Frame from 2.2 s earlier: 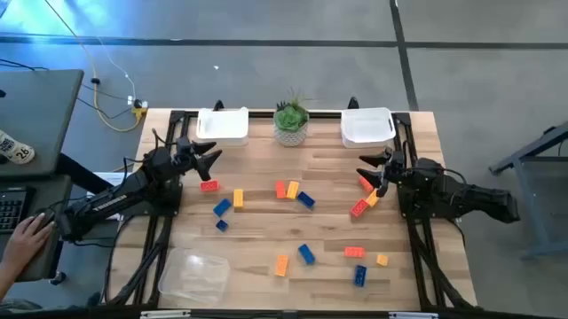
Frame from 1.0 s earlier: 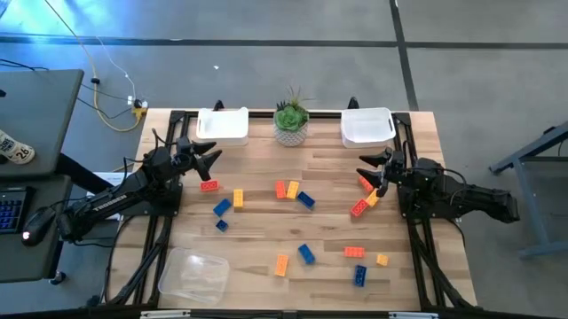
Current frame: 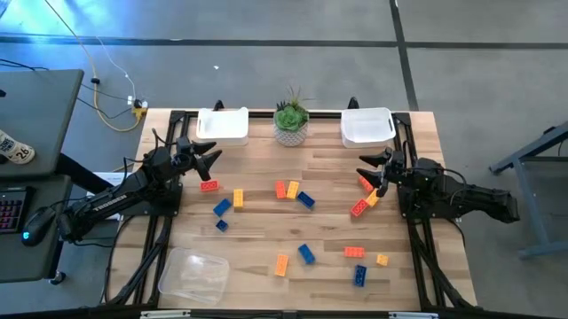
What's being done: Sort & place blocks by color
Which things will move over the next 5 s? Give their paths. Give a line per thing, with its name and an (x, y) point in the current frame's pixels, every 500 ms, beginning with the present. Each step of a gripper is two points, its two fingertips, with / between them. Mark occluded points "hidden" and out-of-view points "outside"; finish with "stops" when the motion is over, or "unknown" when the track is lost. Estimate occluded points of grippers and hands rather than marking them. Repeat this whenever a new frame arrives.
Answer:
robot's left gripper: (217, 144)/(222, 151) (217, 144)/(222, 152) (217, 144)/(222, 151) (217, 144)/(222, 151) (217, 144)/(222, 151) (215, 139)/(219, 147) (210, 138)/(216, 146) (224, 154)/(231, 160) (229, 173)/(237, 179) (207, 182)/(214, 190) (204, 181)/(209, 192)

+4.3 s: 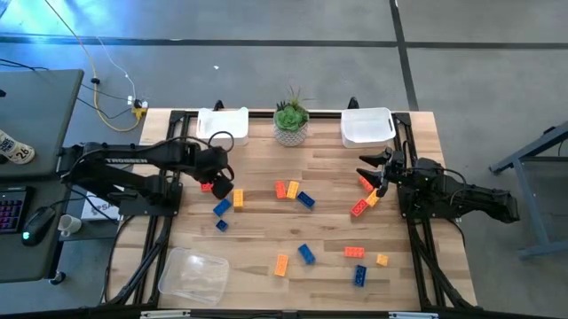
red block: (209, 185) (209, 185) (209, 185) (209, 185) (209, 185) (210, 185) (209, 188) (201, 210) (193, 245) (197, 262) (197, 264)
robot's left gripper: (217, 178)/(225, 185) (205, 183)/(211, 193) (203, 180)/(207, 191) (204, 179)/(207, 190) (209, 178)/(211, 189) (209, 182)/(210, 187) (210, 186)/(213, 191) (200, 218)/(201, 223) (191, 255)/(191, 262) (191, 263)/(191, 272) (191, 263)/(191, 275)

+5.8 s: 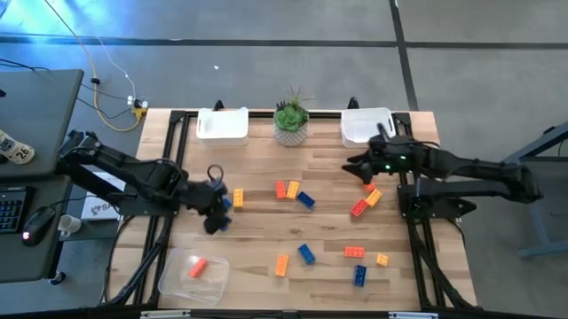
robot's left gripper: (228, 211)/(232, 220) (232, 179)/(239, 186) (231, 172)/(239, 178) (232, 172)/(239, 178) (232, 172)/(239, 178) (232, 172)/(239, 178) (232, 172)/(240, 178) (232, 172)/(240, 178) (232, 173)/(240, 178) (233, 173)/(241, 178) (235, 180)/(244, 185)
robot's right gripper: (340, 168)/(345, 161) (316, 185)/(323, 175) (304, 201)/(313, 192) (304, 204)/(313, 195) (305, 206)/(315, 197) (309, 203)/(313, 199) (324, 178)/(329, 175) (348, 145)/(354, 142) (366, 132)/(372, 130) (370, 133)/(376, 130) (370, 134)/(378, 131)

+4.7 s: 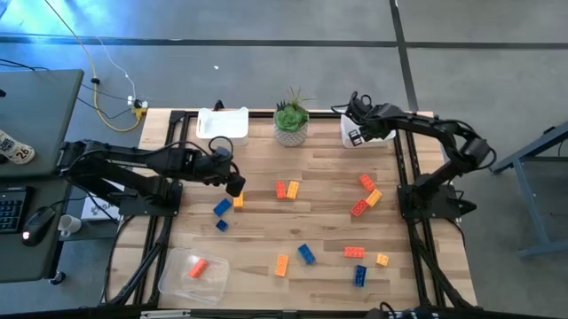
yellow block: (238, 198) (238, 198) (238, 198) (238, 198) hidden hidden hidden hidden hidden (224, 126) (224, 125)
robot's left gripper: (234, 175)/(242, 181) (235, 183)/(244, 188) (234, 187)/(244, 191) (226, 191)/(237, 193) (231, 196)/(242, 198) (233, 200)/(244, 202) (239, 198)/(245, 201) (244, 182)/(249, 186) (231, 143)/(236, 146) (218, 128)/(223, 132) (217, 128)/(222, 133)
robot's right gripper: (370, 133)/(377, 130) (369, 135)/(378, 131) (369, 134)/(378, 131) (369, 134)/(378, 131) (369, 135)/(377, 131) (368, 135)/(377, 131) (366, 137)/(374, 133) (359, 139)/(368, 136) (346, 157)/(355, 155) (341, 174)/(350, 172) (339, 189)/(348, 188)

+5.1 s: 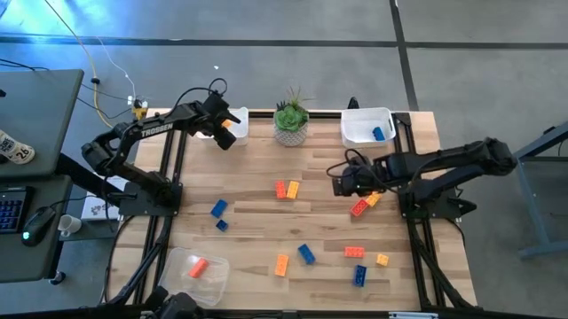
red block: (359, 207) (359, 207) hidden hidden hidden hidden hidden hidden (324, 186) (308, 176) (300, 168)
robot's left gripper: (217, 128)/(223, 133) (217, 128)/(225, 135) (224, 119)/(232, 127) (235, 124)/(243, 132) (235, 136)/(243, 144) (234, 134)/(241, 142) (234, 133)/(241, 142) (242, 135)/(249, 143) (256, 140)/(260, 149) (274, 153)/(274, 164) (284, 154)/(283, 168)
robot's right gripper: (340, 191)/(349, 191) (353, 203)/(362, 201) (355, 208)/(361, 199) (359, 212)/(355, 198) (360, 215)/(354, 203) (361, 214)/(355, 203) (360, 214)/(358, 208) (344, 209)/(345, 203) (320, 192)/(322, 187) (301, 177)/(303, 172) (296, 169)/(297, 164)

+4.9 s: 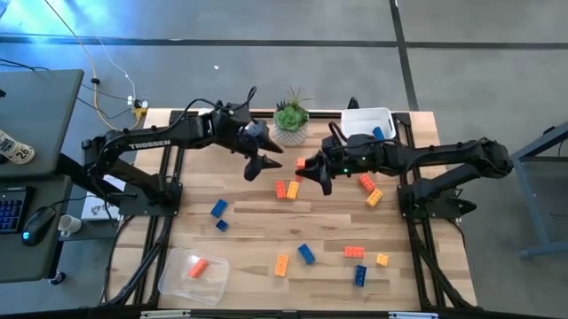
red block: (300, 169) (299, 165) (299, 162) (300, 161) (289, 169) (271, 184) (236, 215) (210, 250) (206, 265) (214, 277) (214, 277)
robot's left gripper: (282, 154)/(281, 167) (287, 154)/(288, 167) (297, 160)/(297, 172) (303, 160)/(304, 170) (303, 164)/(303, 169) (273, 185)/(274, 190) (229, 219)/(230, 225) (197, 251)/(197, 258) (187, 260)/(188, 270) (187, 260)/(187, 272) (217, 219)/(218, 231)
robot's right gripper: (296, 171)/(297, 166) (295, 165)/(296, 160) (295, 163)/(296, 158) (295, 163)/(296, 158) (294, 166)/(297, 157) (295, 168)/(297, 157) (297, 168)/(300, 156) (300, 163)/(304, 153) (302, 165)/(305, 154) (303, 167)/(308, 158) (300, 169)/(303, 158)

